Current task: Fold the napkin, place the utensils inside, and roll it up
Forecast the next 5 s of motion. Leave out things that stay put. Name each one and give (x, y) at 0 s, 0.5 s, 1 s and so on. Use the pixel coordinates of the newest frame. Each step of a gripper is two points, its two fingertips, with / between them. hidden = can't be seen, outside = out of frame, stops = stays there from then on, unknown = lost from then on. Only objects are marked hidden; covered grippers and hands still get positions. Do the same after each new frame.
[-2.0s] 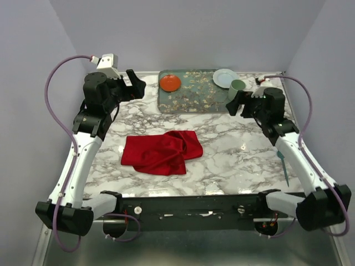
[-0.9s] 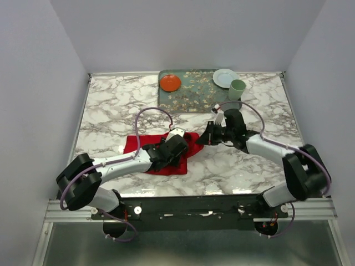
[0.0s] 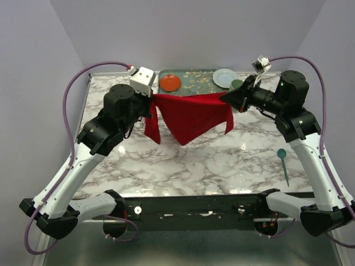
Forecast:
red cloth napkin: (189, 116) (183, 146) (193, 152) stops
robot's left gripper: (152, 96)/(152, 96) (167, 142)/(167, 142) (175, 156)/(186, 160) (163, 144)/(179, 146) (142, 148)/(159, 145) (138, 147)/(156, 143) (143, 146)/(160, 143) (145, 147)/(161, 144) (144, 146)/(161, 143) stops
robot's right gripper: (221, 96)/(221, 96) (223, 148)/(223, 148) (225, 119)/(238, 121) (230, 156)/(245, 162) (234, 165)/(238, 168) (222, 152)/(222, 152) (220, 156)/(229, 160) (219, 159)/(220, 160) (229, 162)/(230, 163) (223, 161)/(231, 167) (229, 165)/(229, 165)

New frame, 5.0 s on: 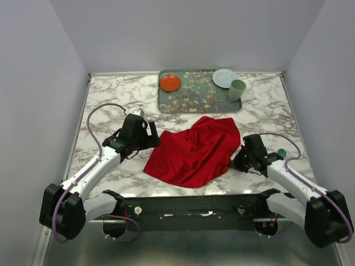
red cloth napkin: (195, 154) (198, 154) (200, 155) (200, 155) (200, 155) (201, 153) (207, 140) (217, 123) (249, 164) (247, 164) (245, 164)
robot's left gripper: (143, 144)/(159, 141) (144, 145)/(160, 142) (144, 163)/(155, 160) (142, 172)/(151, 169) (147, 173)/(154, 171) (150, 172)/(150, 172) (152, 124)/(152, 124) (108, 87)/(108, 87) (107, 98)/(107, 98) (176, 145)/(188, 156) (199, 154)/(206, 166)
robot's right gripper: (229, 165)/(229, 165) (241, 166)/(241, 166) (242, 171)/(242, 171) (243, 170)/(243, 170) (243, 169)/(243, 169) (243, 167)/(243, 167) (251, 135)/(251, 135) (303, 129)/(303, 129) (280, 147)/(280, 147) (242, 116)/(242, 116) (243, 119)/(243, 119)

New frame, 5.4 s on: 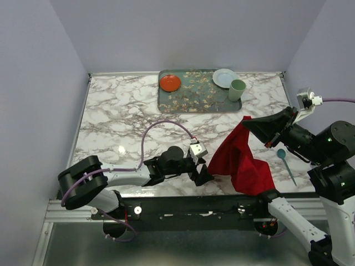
red cloth napkin: (243, 163) (237, 152) (211, 163) (201, 188) (197, 181) (196, 173) (196, 167) stops
robot's left gripper: (206, 162)/(214, 176) (200, 141)/(200, 141) (150, 129)/(150, 129) (155, 137)/(155, 137) (162, 137)/(162, 137) (159, 128)/(159, 128) (152, 115)/(164, 114) (151, 132)/(158, 131) (149, 125)/(156, 122) (150, 126)/(157, 123) (155, 121)/(155, 121)
robot's right gripper: (243, 120)/(243, 120) (254, 119)/(254, 119) (286, 165)/(286, 165) (260, 158)/(260, 158) (242, 142)/(242, 142) (236, 131)/(236, 131) (235, 121)/(250, 122) (199, 141)/(209, 139) (191, 152)/(195, 151) (191, 154)/(193, 153) (190, 155)/(192, 155)

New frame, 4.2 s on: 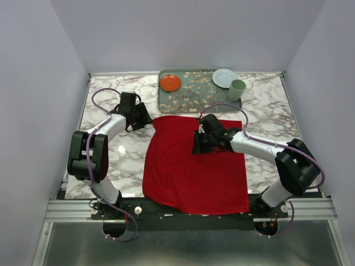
red cloth napkin: (196, 166) (196, 166) (194, 164) (187, 159) (186, 159) stops
robot's left gripper: (145, 125)/(153, 122) (151, 125)/(156, 123) (152, 120)/(152, 120) (145, 108)/(145, 108) (131, 114)/(144, 112) (146, 140)/(151, 138) (139, 147)/(142, 144) (137, 141)/(142, 139) (141, 144)/(147, 140) (140, 149)/(147, 145) (142, 138)/(150, 134)
robot's right gripper: (192, 153)/(195, 152) (191, 154)/(192, 154) (190, 156)/(191, 155) (185, 147)/(185, 147) (187, 145)/(196, 142) (208, 136)/(215, 135) (206, 143)/(212, 143) (202, 137)/(212, 136) (210, 126)/(215, 126) (214, 125)/(219, 125) (212, 122)/(224, 123)

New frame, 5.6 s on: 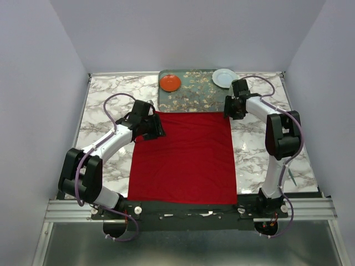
robot's left gripper: (157, 136)/(165, 134) (158, 132)/(166, 130) (157, 124)/(166, 122) (158, 126)/(168, 124) (172, 134)/(181, 133) (172, 134)/(181, 132) (172, 134)/(181, 132) (172, 134)/(181, 133) (172, 134)/(181, 133) (175, 136)/(184, 135) (185, 146)/(194, 145)
robot's right gripper: (224, 118)/(233, 119) (223, 117)/(231, 118) (224, 121)/(227, 121) (224, 130)/(235, 130) (219, 174)/(230, 175) (230, 196)/(240, 198) (230, 197)/(238, 199) (232, 197)/(232, 197) (229, 186)/(229, 186) (229, 176)/(229, 176) (230, 179)/(230, 179)

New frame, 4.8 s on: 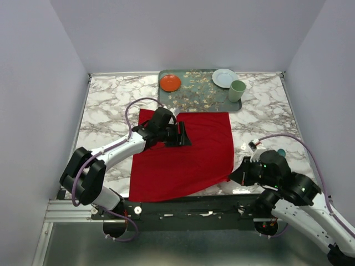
red cloth napkin: (180, 154) (185, 157) (186, 159) (178, 153) (173, 148) (171, 146) stops
robot's left gripper: (182, 144)/(191, 144) (185, 145)/(194, 144) (182, 147)/(192, 146) (146, 124)/(157, 120) (132, 119)/(144, 115) (132, 120)/(144, 116) (133, 122)/(145, 118) (136, 124)/(148, 120) (150, 149)/(153, 148) (156, 161)/(156, 161) (157, 159)/(157, 159)
robot's right gripper: (229, 176)/(229, 176) (231, 185)/(231, 185) (232, 187)/(232, 187) (192, 148)/(192, 148) (159, 124)/(159, 124) (161, 117)/(161, 117) (157, 113)/(157, 113) (156, 113)/(159, 114) (197, 118)/(202, 119) (215, 119)/(216, 120) (224, 124)/(224, 124)

